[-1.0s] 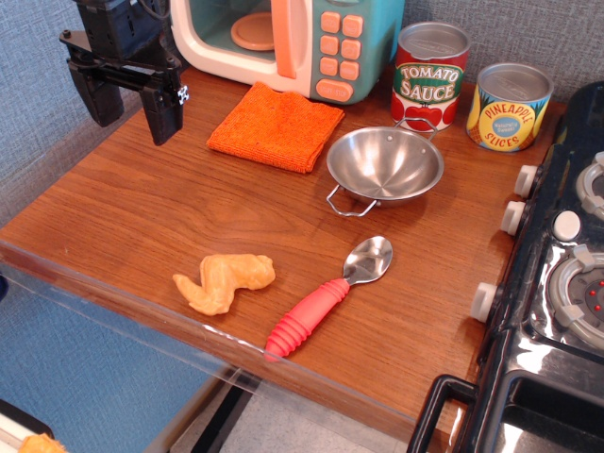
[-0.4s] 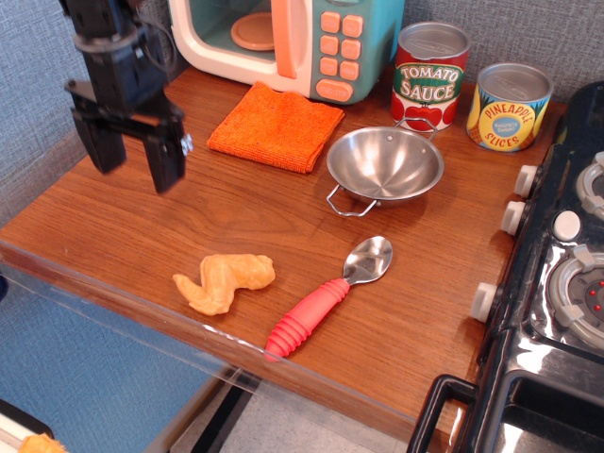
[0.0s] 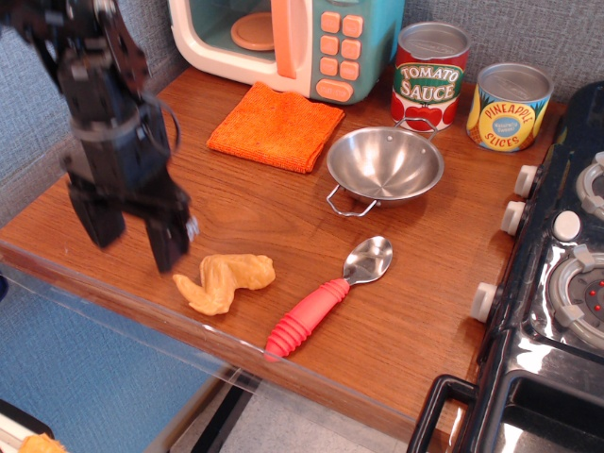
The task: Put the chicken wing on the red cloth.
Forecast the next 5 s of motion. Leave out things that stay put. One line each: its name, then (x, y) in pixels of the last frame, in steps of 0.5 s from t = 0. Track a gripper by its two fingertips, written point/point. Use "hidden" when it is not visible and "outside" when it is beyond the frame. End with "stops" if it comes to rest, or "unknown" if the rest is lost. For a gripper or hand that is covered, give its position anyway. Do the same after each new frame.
orange toy chicken wing: (225, 279) (225, 279) (225, 279) (237, 260) (242, 245) (262, 220) (262, 208) (262, 208) (262, 208) (263, 203) (256, 213)
black robot gripper: (109, 242)/(167, 268) (150, 287)/(212, 315) (175, 299)/(237, 321) (184, 282)/(237, 300) (188, 280)/(220, 293) (218, 215)/(232, 220) (249, 131)/(260, 133) (234, 211)/(278, 222) (248, 226)/(314, 230) (251, 236)/(310, 239) (247, 246)/(290, 253)

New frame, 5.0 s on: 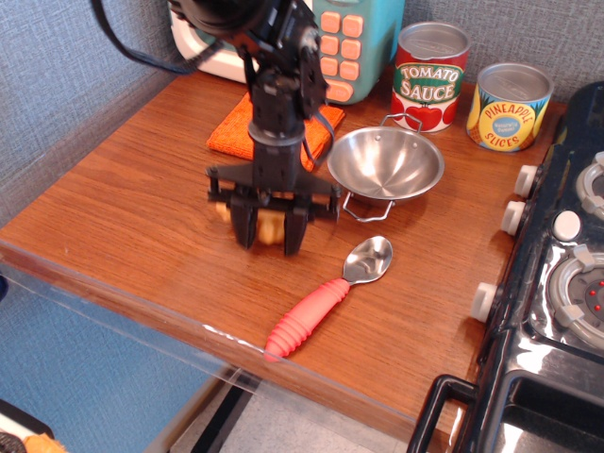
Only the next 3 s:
orange toy chicken wing: (256, 213) (250, 127) (260, 93) (268, 103) (270, 110) stops
black robot gripper: (247, 246)/(290, 253) (244, 162)/(287, 164) (255, 126)/(293, 127) (260, 129)/(302, 132) (243, 117)/(305, 124) (174, 133)/(235, 150) (156, 145)/(215, 167)

